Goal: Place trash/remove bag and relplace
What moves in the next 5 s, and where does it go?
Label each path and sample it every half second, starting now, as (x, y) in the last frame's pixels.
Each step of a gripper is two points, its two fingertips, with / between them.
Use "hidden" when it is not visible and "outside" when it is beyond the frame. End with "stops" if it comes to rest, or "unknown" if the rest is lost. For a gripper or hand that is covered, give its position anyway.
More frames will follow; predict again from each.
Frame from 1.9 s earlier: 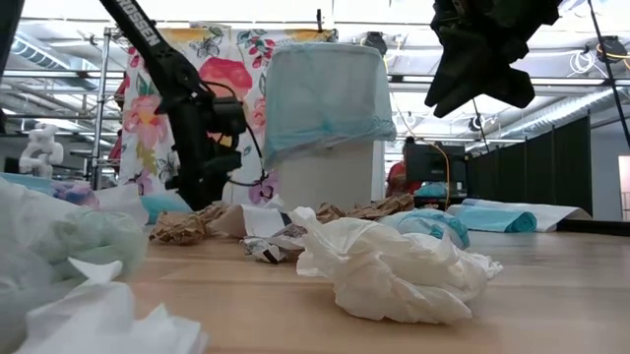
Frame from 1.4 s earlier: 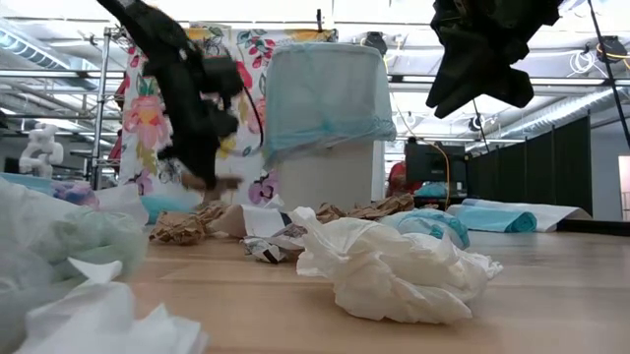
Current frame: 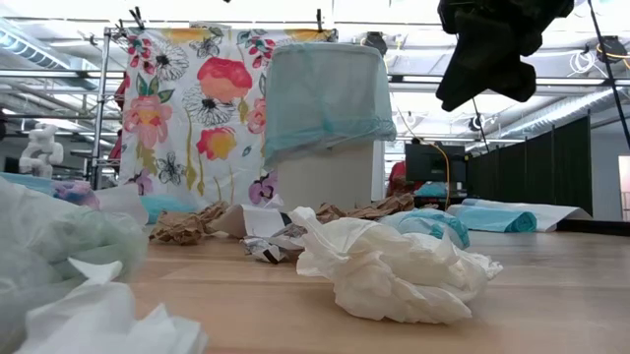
white paper scrap: (120, 205) (120, 205) (120, 205) (120, 205) (120, 205) (120, 205) (128, 199) (173, 144) (249, 7) (303, 26) hidden
robot's left gripper: outside (317, 29)/(323, 18) (292, 35)/(297, 25) (226, 23)/(229, 12) (160, 88)/(165, 79) (133, 162)/(136, 158) (114, 201)/(116, 198) (170, 137)/(170, 137) outside (305, 27)/(307, 25) (287, 21)/(292, 14)
robot's right gripper: (438, 100)/(444, 109) (437, 99)/(444, 110) (428, 99)/(438, 109) (426, 98)/(436, 108) (436, 101)/(442, 111) (440, 104)/(446, 113) (439, 104)/(445, 113) (438, 103)/(444, 113) (432, 102)/(440, 111) (423, 98)/(431, 108) (423, 98)/(432, 108)

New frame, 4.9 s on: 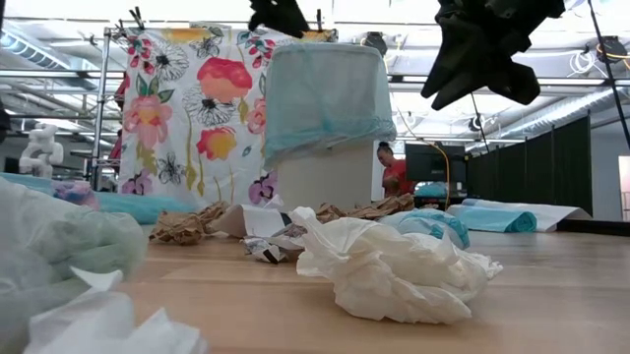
pink and blue wad: (74, 197) (74, 197) (74, 197) (74, 198) (81, 188) (107, 160) (198, 84) (271, 23) hidden hidden hidden
robot's left gripper: (298, 32)/(304, 26) (238, 7)/outside (142, 91)/(147, 81) (86, 163)/(88, 158) (76, 255)/(77, 257) (117, 145)/(118, 145) (219, 14)/(219, 14) (289, 35)/(289, 34) (314, 53)/(318, 49) (260, 15)/(263, 5) (183, 27)/(189, 12)
robot's right gripper: (423, 98)/(432, 108) (424, 100)/(431, 109) (431, 102)/(436, 111) (442, 97)/(446, 107) (445, 96)/(448, 106) (446, 97)/(449, 107) (442, 104)/(446, 113) (417, 114)/(426, 123) (413, 115)/(423, 123) (413, 115)/(421, 122) (408, 104)/(412, 112)

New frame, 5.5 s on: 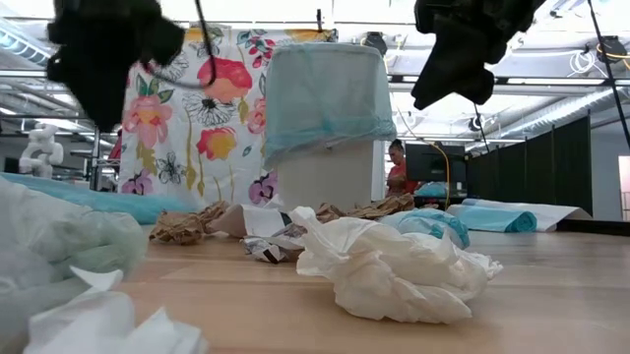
crumpled brown paper: hidden hidden hidden (137, 32) (227, 8) hidden hidden hidden hidden hidden hidden
crumpled brown paper: (374, 209) (374, 209) (374, 209) (374, 209) (374, 209) (374, 209) (374, 209) (374, 209) (374, 209) (374, 209) (361, 209)
robot's left gripper: (103, 135)/(110, 128) (42, 229)/(47, 234) (43, 189)/(43, 189) (157, 34)/(158, 34) (244, 11)/(244, 11) (307, 56)/(307, 55) (314, 47)/(317, 43) (281, 42)/(283, 35) (222, 25)/(223, 15) (183, 58)/(181, 42) (186, 83)/(185, 69)
robot's right gripper: (414, 98)/(416, 108) (424, 93)/(425, 103) (424, 93)/(424, 103) (419, 94)/(420, 103) (401, 103)/(407, 111) (396, 105)/(405, 114) (392, 127)/(402, 135) (394, 126)/(402, 134) (388, 107)/(389, 116) (389, 134)/(388, 139) (383, 215)/(381, 214)

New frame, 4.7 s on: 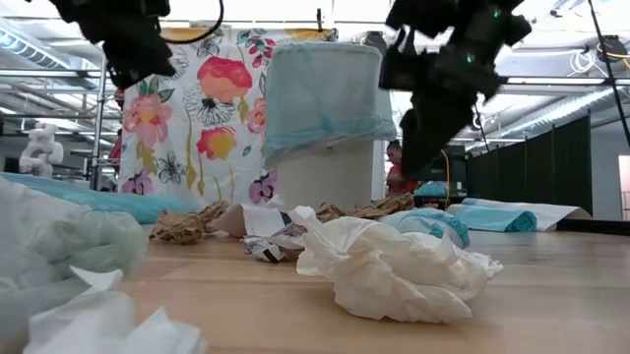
crumpled brown paper: (374, 209) (354, 208) (346, 136) (337, 63) (331, 5) hidden hidden hidden hidden hidden hidden
long crumpled brown paper: (364, 218) (364, 218) (364, 218) (364, 218) (364, 218) (364, 218) (364, 218) (364, 218) (364, 218) (374, 217) (402, 205)
robot's left gripper: (171, 74)/(168, 58) (192, 86)/(193, 75) (188, 92)/(186, 83) (188, 97)/(184, 92) (190, 102)/(187, 97) (192, 112)/(189, 108) (192, 112)/(189, 107) (193, 111)/(190, 107) (192, 111)/(190, 107) (197, 106)/(197, 99) (202, 101)/(203, 92)
robot's right gripper: (406, 177)/(403, 178) (389, 243)/(389, 242) (406, 145)/(406, 145) outside (323, 31)/(326, 32) (311, 38)/(321, 43) (327, 19)/(336, 25) (364, 23)/(368, 27) (392, 98)/(395, 105) (395, 168)/(399, 170) (389, 244)/(394, 241)

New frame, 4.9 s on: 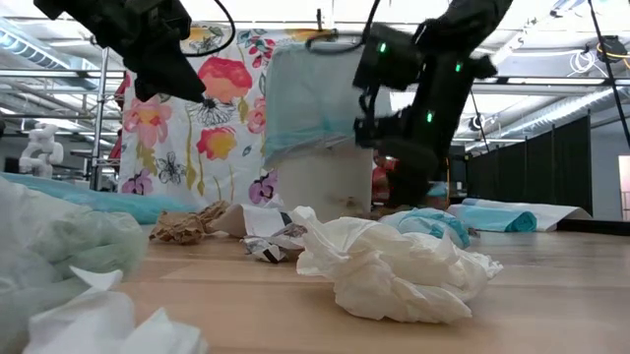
long crumpled brown paper: (394, 214) (433, 169) (390, 3) (352, 19) hidden hidden hidden hidden hidden hidden hidden
crumpled brown paper: (187, 225) (187, 225) (187, 225) (187, 225) (187, 225) (187, 226) (186, 227) (207, 176) (243, 89) (292, 45) (321, 18)
robot's left gripper: (202, 101)/(204, 92) (204, 99)/(206, 90) (204, 100)/(206, 91) (204, 100)/(206, 91) (204, 100)/(206, 91) (201, 111)/(195, 105) (197, 202)/(186, 201) (193, 211)/(192, 211) (241, 92)/(241, 92) outside (305, 36)/(310, 30)
robot's right gripper: (389, 231)/(394, 228) (416, 186)/(416, 186) (363, 14)/(363, 14) (338, 5)/(338, 5) (319, 52)/(327, 58) outside/(369, 9) outside outside (485, 93)/(491, 119) (469, 165)/(477, 182) (461, 162)/(461, 175)

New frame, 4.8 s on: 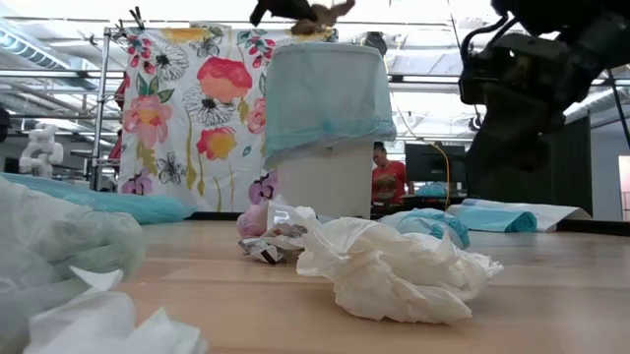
robot's left gripper: (312, 20)/(315, 18) (305, 32)/(312, 21) (258, 18)/(266, 6) (211, 80)/(222, 69) (190, 111)/(197, 100) (170, 147)/(172, 137) (188, 139)/(186, 127) (184, 129)/(180, 113) (194, 127)/(191, 113) (218, 140)/(208, 135) (250, 172)/(240, 177)
robot's right gripper: (463, 166)/(466, 180) (449, 166)/(450, 176) (426, 179)/(428, 182) (394, 216)/(397, 214) (417, 221)/(417, 221) (397, 39)/(397, 39) outside (311, 46)/(321, 52) (349, 11)/(361, 24) (425, 20)/(437, 32) (435, 45)/(453, 61)

